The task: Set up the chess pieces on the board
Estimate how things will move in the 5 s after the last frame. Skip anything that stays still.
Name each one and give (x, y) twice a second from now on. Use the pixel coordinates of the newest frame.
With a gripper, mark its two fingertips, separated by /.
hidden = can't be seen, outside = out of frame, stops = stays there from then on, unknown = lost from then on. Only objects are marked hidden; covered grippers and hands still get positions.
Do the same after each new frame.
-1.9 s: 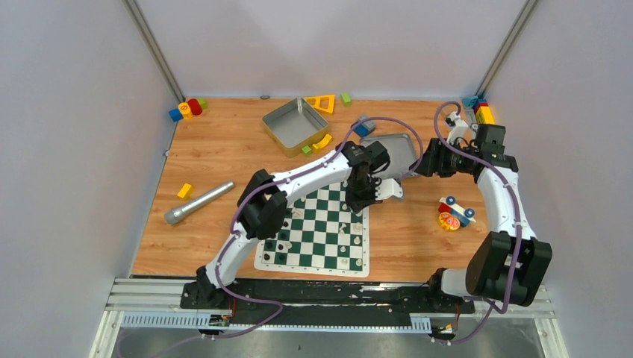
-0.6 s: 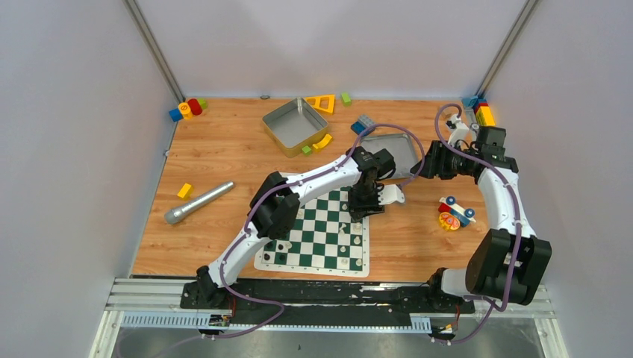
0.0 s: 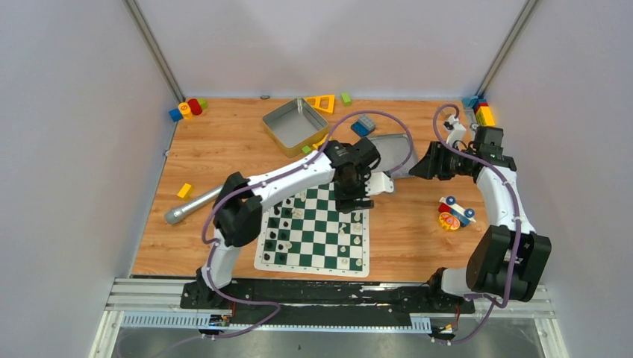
robot's left gripper: (346, 192)/(347, 212) (288, 183)/(295, 204) (244, 167)/(260, 183) (235, 162)/(253, 177) (236, 162)/(254, 177) (236, 163)/(254, 178) (240, 162)/(257, 178) (267, 168)/(275, 189) (311, 177)/(302, 195) (310, 187)/(300, 198) (306, 189)/(298, 197)
robot's right gripper: (409, 171)/(419, 171) (361, 200)/(368, 191) (314, 206)/(318, 197) (300, 199)/(305, 191) (301, 198)/(306, 191) (302, 195)/(304, 193) (311, 193)/(312, 192) (323, 184)/(325, 182) (352, 173)/(354, 172) (361, 177)/(362, 176) (360, 177)/(361, 176)

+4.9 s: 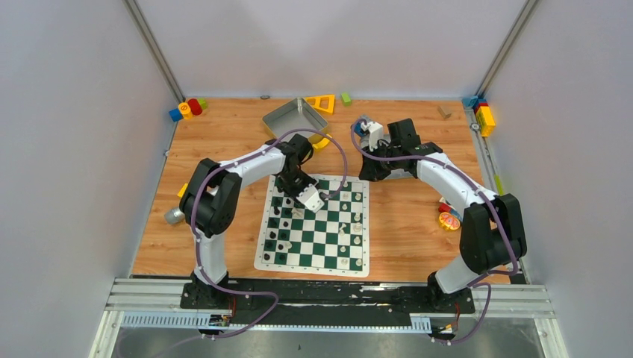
white chess piece: hidden hidden hidden (331, 161) (334, 166) (335, 169) (335, 170) hidden hidden (357, 207) (356, 240)
robot's left gripper: (306, 189)/(298, 197) (304, 191)/(299, 196) (306, 188)/(303, 191) (323, 169)/(323, 173) (334, 167)/(335, 171) (336, 168)/(337, 172) (338, 168)/(338, 172) (337, 167)/(338, 172) (330, 159)/(335, 186) (292, 143)/(304, 166) (262, 139)/(280, 157)
robot's right gripper: (360, 177)/(361, 176) (359, 177)/(360, 176) (360, 177)/(361, 176) (349, 174)/(354, 171) (339, 169)/(343, 167) (337, 171)/(341, 170) (337, 170)/(339, 170) (338, 169)/(338, 169) (345, 171)/(346, 170) (360, 209)/(361, 207) (362, 247)/(362, 244)

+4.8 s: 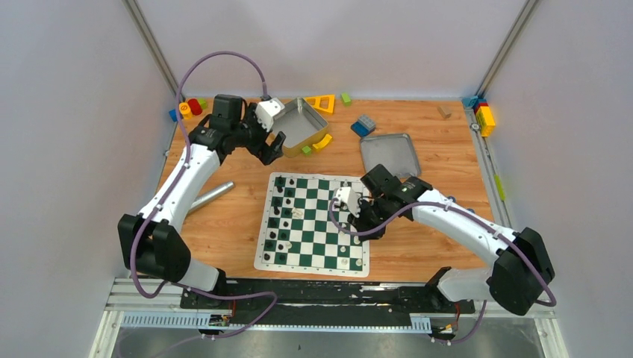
white chess piece: (356, 238) (357, 243) (358, 249) stops
robot's left gripper: (267, 134)/(284, 154) (260, 141)/(278, 159) (258, 141)/(276, 160) (257, 142)/(276, 161) (257, 154)/(274, 173) (264, 185)/(273, 207) (230, 172)/(251, 188) (210, 166)/(235, 177) stops
robot's right gripper: (360, 239)/(361, 237) (360, 251)/(361, 249) (359, 255)/(359, 253) (359, 256)/(359, 252) (358, 251)/(358, 243) (336, 224)/(337, 216) (298, 233)/(299, 223) (290, 247)/(291, 235) (288, 249)/(289, 238) (288, 249)/(288, 241) (287, 246)/(287, 243)

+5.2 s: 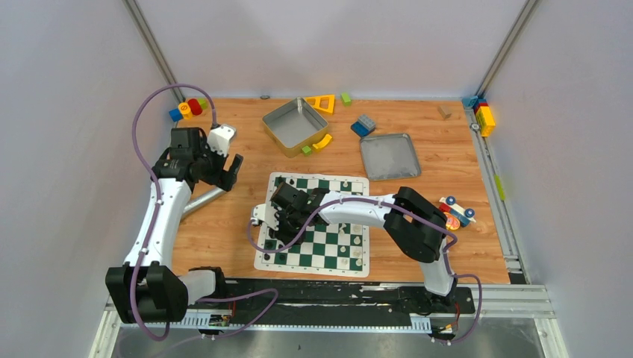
robot's right gripper: (287, 245)/(287, 243) (317, 199)/(318, 196) (356, 181)/(358, 179) (357, 186)/(358, 184) (356, 185)/(357, 183) (348, 181)/(355, 172) (309, 203)/(312, 192) (303, 213)/(306, 204) (301, 214)/(303, 207) stops

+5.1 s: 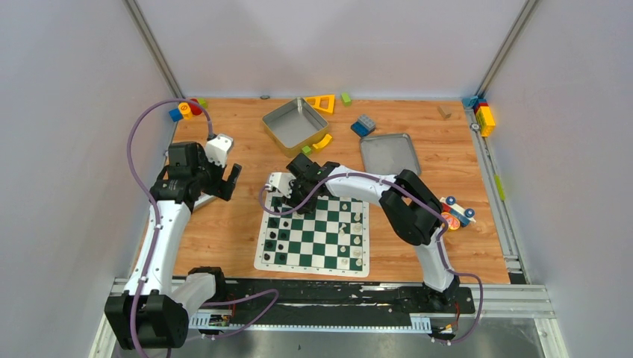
white chess piece: hidden hidden hidden (311, 196) (312, 196) (312, 197) (313, 194) (318, 186) (325, 168) stops
robot's left gripper: (208, 174)/(234, 186) (217, 173)/(241, 188) (258, 169)/(270, 192) (299, 180)/(299, 205) (313, 184)/(310, 204) (313, 191)/(311, 203) (313, 194)/(312, 199) (314, 181)/(315, 186) (322, 165)/(324, 168) (323, 161)/(325, 163) (323, 160)/(325, 163)
robot's right gripper: (300, 213)/(301, 210) (302, 204)/(303, 202) (311, 192)/(312, 190) (313, 198)/(313, 197) (314, 198)/(314, 197) (314, 199)/(314, 197) (315, 199)/(315, 198) (328, 180)/(331, 172) (328, 160)/(332, 154) (327, 166)/(330, 163) (328, 165)/(329, 164)

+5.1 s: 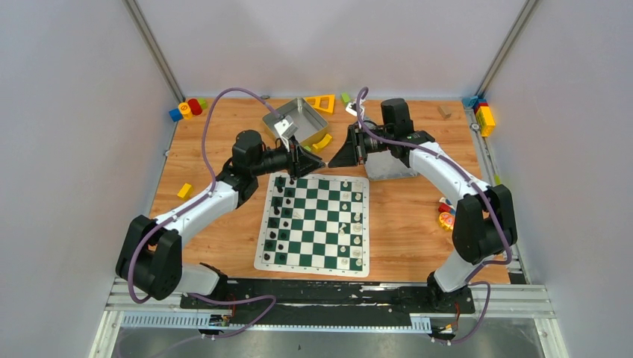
white chess piece: (325, 165) (327, 169) (334, 177) (345, 188) (355, 200) (359, 205) stops
robot's left gripper: (323, 161)/(325, 164) (320, 161)/(325, 169) (291, 142)/(306, 161) (268, 142)/(286, 161) (265, 144)/(284, 163) (260, 146)/(280, 164) (260, 146)/(279, 164) (259, 146)/(279, 164) (258, 145)/(278, 164) (264, 159)/(278, 182) (294, 196)/(292, 216)
robot's right gripper: (328, 165)/(328, 164) (328, 166)/(328, 165) (348, 177)/(349, 176) (370, 193)/(371, 191) (365, 204)/(366, 202) (359, 204)/(360, 203) (362, 206)/(363, 205) (361, 206)/(362, 205) (359, 207)/(362, 204) (351, 200)/(355, 193) (351, 189)/(355, 184)

